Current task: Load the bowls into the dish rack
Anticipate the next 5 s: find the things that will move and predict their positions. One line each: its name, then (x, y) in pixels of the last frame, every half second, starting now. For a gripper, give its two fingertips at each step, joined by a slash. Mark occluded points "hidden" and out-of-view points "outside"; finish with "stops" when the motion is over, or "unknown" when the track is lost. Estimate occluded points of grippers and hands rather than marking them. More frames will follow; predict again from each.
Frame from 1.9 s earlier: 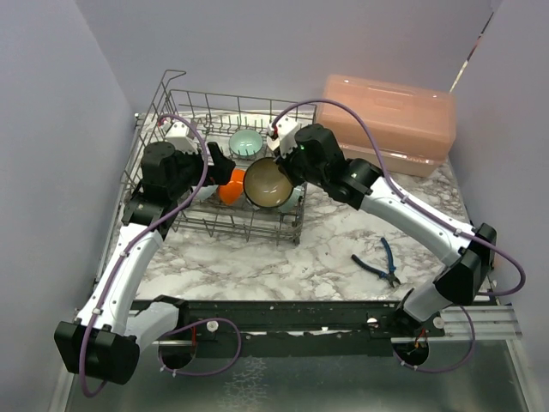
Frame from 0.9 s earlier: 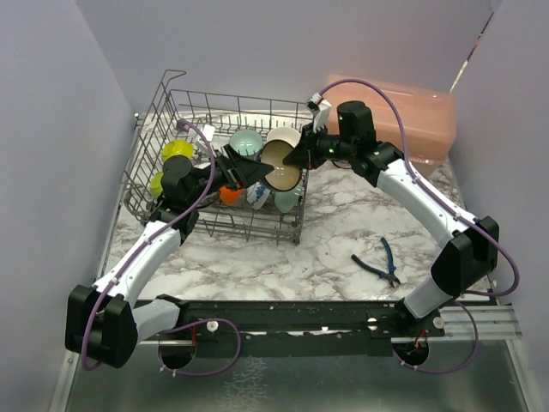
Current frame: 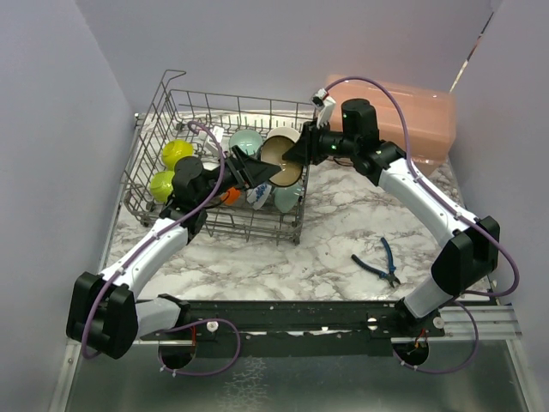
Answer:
dark blue bowl with tan interior: (281, 161) (258, 145) (234, 130) hidden hidden (214, 136) (216, 137) (221, 136) (240, 130) (265, 151) (276, 157)
robot's left gripper: (270, 168)/(279, 166) (253, 165)/(268, 163) (223, 134)/(246, 137) (199, 119)/(221, 125) (187, 104)/(187, 104) (197, 116)/(218, 120) (224, 134)/(235, 136) (230, 139)/(230, 139) (235, 132)/(236, 132) (276, 179)/(276, 180) (291, 181)/(292, 183)
robot's right gripper: (282, 157)/(288, 154) (278, 159)/(296, 150) (297, 172)/(320, 168) (296, 182)/(318, 178) (296, 185)/(317, 181) (296, 183)/(317, 179) (296, 180)/(318, 175) (295, 169)/(317, 164) (293, 149)/(310, 150) (287, 151)/(302, 153) (286, 165)/(287, 165)

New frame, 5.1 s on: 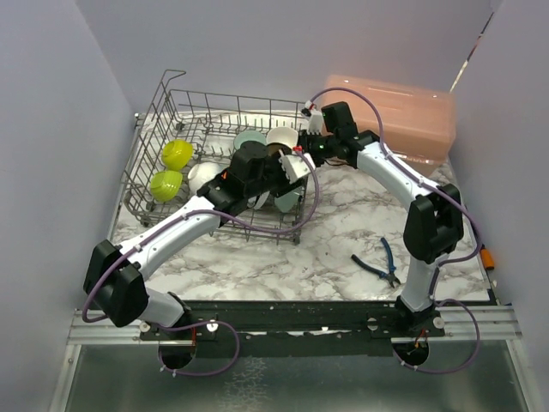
dark blue bowl with tan interior: (278, 158) (283, 157) (289, 158) (277, 149) (260, 137) hidden hidden hidden hidden (222, 135) (222, 136)
robot's left gripper: (291, 164)/(298, 178) (258, 143)/(285, 154) (271, 166)/(288, 162) (284, 166)/(297, 162) (252, 148)/(266, 143) (221, 125)/(242, 126) (208, 126)/(229, 130) (205, 133)/(225, 138) (202, 128)/(221, 133) (205, 130)/(206, 130) (190, 120)/(212, 125)
robot's right gripper: (288, 167)/(288, 167) (296, 165)/(297, 165) (293, 158)/(293, 158) (295, 156)/(297, 155) (288, 156)/(304, 151) (293, 162)/(313, 159) (295, 167)/(315, 163) stops

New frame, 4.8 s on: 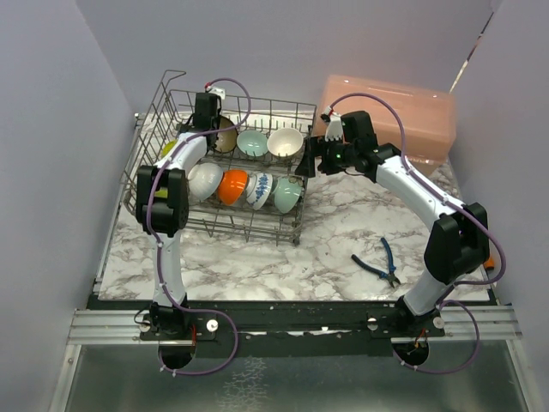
dark blue bowl with tan interior: (221, 135) (222, 137) (222, 137) (222, 137) (221, 137) (221, 136) (238, 139) (235, 139) (232, 138) stops
robot's left gripper: (201, 129)/(206, 130) (198, 122)/(221, 126) (210, 125)/(227, 127) (250, 132)/(266, 134) (211, 124)/(230, 123) (207, 129)/(218, 126) (244, 126)/(253, 125) (248, 145)/(263, 145) (237, 122)/(257, 123) (200, 139)/(224, 137) (199, 155)/(223, 154)
robot's right gripper: (296, 172)/(317, 168) (295, 170)/(316, 166) (295, 170)/(316, 166) (296, 170)/(316, 166) (295, 162)/(316, 157) (298, 164)/(319, 158) (300, 177)/(316, 174) (298, 175)/(316, 171) (292, 144)/(310, 138) (269, 144)/(284, 137) (267, 149)/(281, 142)

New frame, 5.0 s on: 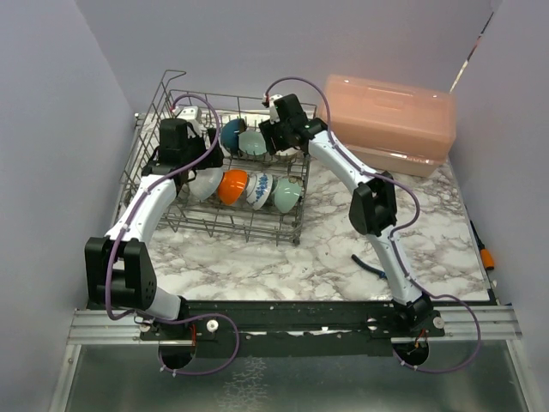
robot's left gripper: (199, 156)/(223, 155) (199, 159)/(223, 158) (199, 159)/(223, 158) (203, 152)/(227, 150) (243, 136)/(265, 135) (263, 137)/(283, 132) (276, 143)/(297, 133) (280, 143)/(301, 130) (281, 146)/(296, 136) (279, 145)/(296, 139) (276, 137)/(295, 139)
robot's right gripper: (267, 150)/(282, 143) (267, 149)/(279, 143) (268, 148)/(269, 147) (272, 142)/(272, 142) (284, 140)/(284, 140) (295, 136)/(295, 136) (302, 134)/(302, 134) (300, 142)/(300, 142) (300, 145)/(303, 144) (309, 146)/(316, 144) (312, 150)/(319, 149)

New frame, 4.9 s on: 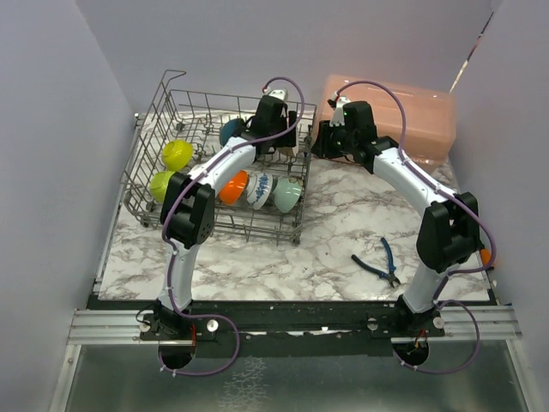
robot's left gripper: (276, 138)/(294, 138) (280, 137)/(298, 142) (281, 141)/(289, 144) (280, 135)/(301, 140) (250, 130)/(274, 128) (230, 126)/(255, 122) (228, 135)/(254, 131) (239, 129)/(262, 123) (254, 133)/(274, 123) (272, 132)/(293, 123) (275, 133)/(296, 126)
robot's right gripper: (312, 150)/(319, 149) (312, 151)/(320, 150) (314, 151)/(322, 150) (314, 152)/(322, 151) (304, 139)/(317, 137) (279, 134)/(294, 131) (278, 142)/(280, 142) stops

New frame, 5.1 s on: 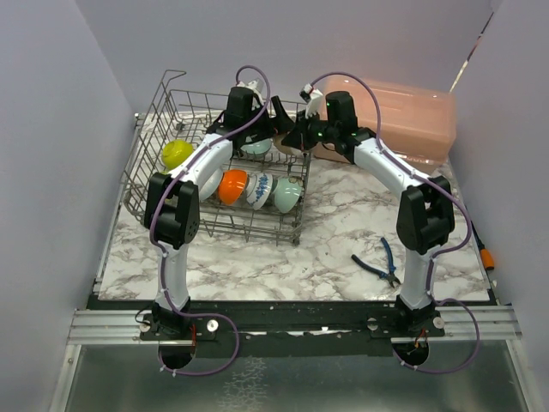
robot's left gripper: (275, 134)/(296, 127) (283, 136)/(299, 130) (281, 134)/(297, 129) (271, 136)/(289, 134) (273, 136)/(292, 139) (273, 136)/(292, 139) (273, 138)/(292, 141) (273, 138)/(293, 141) (273, 133)/(299, 136) (253, 121)/(278, 121) (246, 129)/(271, 130)
robot's right gripper: (281, 143)/(282, 143) (283, 145)/(283, 144) (276, 150)/(287, 143) (283, 156)/(301, 147) (309, 153)/(328, 152) (308, 159)/(321, 160) (308, 160)/(315, 161) (308, 160)/(315, 161) (308, 160)/(315, 161) (308, 161)/(315, 161) (309, 146)/(326, 145)

